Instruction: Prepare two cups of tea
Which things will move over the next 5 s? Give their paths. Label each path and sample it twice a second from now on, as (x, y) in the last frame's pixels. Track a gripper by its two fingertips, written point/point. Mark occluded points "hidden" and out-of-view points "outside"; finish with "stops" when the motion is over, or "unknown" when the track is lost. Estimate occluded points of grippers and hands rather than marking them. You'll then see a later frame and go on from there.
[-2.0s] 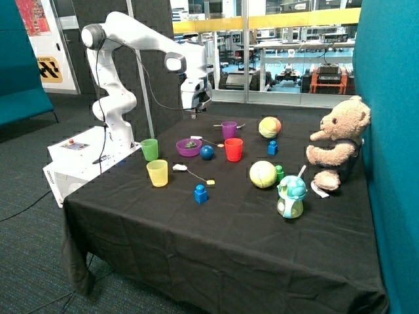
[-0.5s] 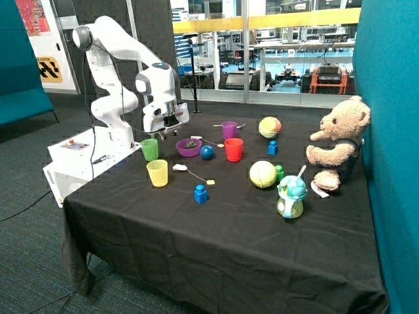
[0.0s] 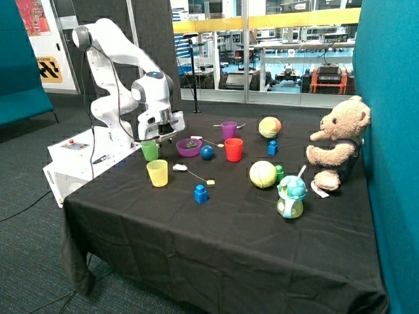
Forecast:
gripper: (160, 147)/(169, 144) (156, 156)/(168, 152) (156, 161)/(168, 157) (162, 164)/(173, 160) (166, 166)/(176, 162) (168, 167)/(178, 163) (173, 168)/(182, 164) (177, 167)/(185, 162) (171, 165)/(180, 161) (168, 166)/(176, 162) (171, 168)/(179, 164)

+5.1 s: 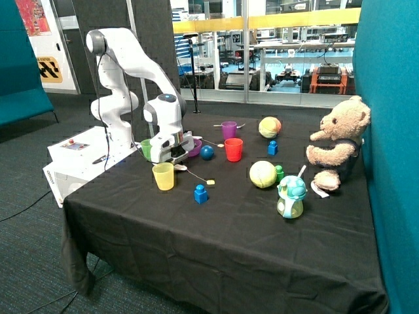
tea bag with yellow tag: (180, 167) (180, 167) (181, 167) (183, 166) (184, 160) (183, 145) (177, 136) (174, 133) (170, 132) (159, 134) (149, 138)
gripper: (171, 169)/(179, 165) (172, 169)/(179, 166) (176, 168)/(178, 167) (178, 167)/(179, 166) (179, 160)/(180, 160) (177, 145)/(178, 145) (172, 137)/(172, 137) (168, 135)/(169, 134) (164, 132)/(165, 132) (155, 135)/(155, 134) (144, 139)/(145, 138)

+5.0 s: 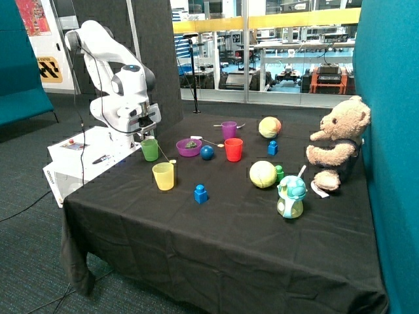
gripper: (144, 139)/(145, 138) (145, 141)/(146, 140) (146, 140)/(147, 140) (144, 141)/(147, 139) (143, 141)/(150, 138) (151, 137)/(157, 132) (165, 129)/(169, 125) (175, 126)/(177, 123) (182, 127)/(183, 124) (186, 130)/(188, 127) (188, 133)/(189, 129)

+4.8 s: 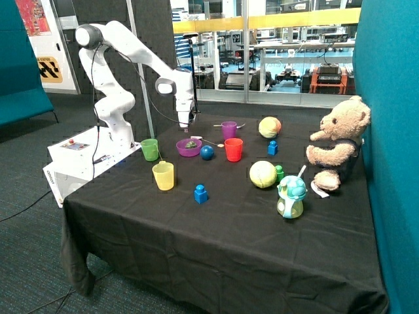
tea bag with orange tag: (196, 137) (196, 137) (196, 137) (196, 137) (196, 137) (196, 137) (196, 137) (196, 137) (198, 136) (206, 123) (216, 110)
gripper: (187, 132)/(189, 128) (189, 136)/(190, 131) (192, 138)/(193, 134) (195, 138)/(195, 134) (195, 140)/(196, 136) (197, 141)/(197, 137) (197, 141)/(197, 138) (197, 140)/(197, 139) (198, 139)/(198, 138) (206, 127)/(206, 126) (219, 110)/(219, 110)

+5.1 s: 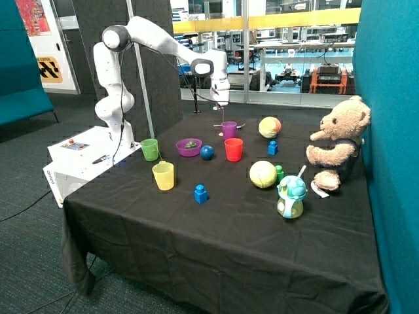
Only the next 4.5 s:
tea bag with orange tag: (218, 108) (224, 110) (228, 114) (230, 118) (230, 120) (229, 122) hidden hidden hidden hidden
gripper: (221, 109)/(221, 109) (227, 111)/(227, 111) (230, 116)/(230, 116) (231, 119)/(231, 119) (232, 122)/(231, 122) (231, 123)/(231, 123) (231, 124)/(229, 121) (230, 121)/(228, 118) (225, 116)/(223, 114) (218, 117)/(217, 114)

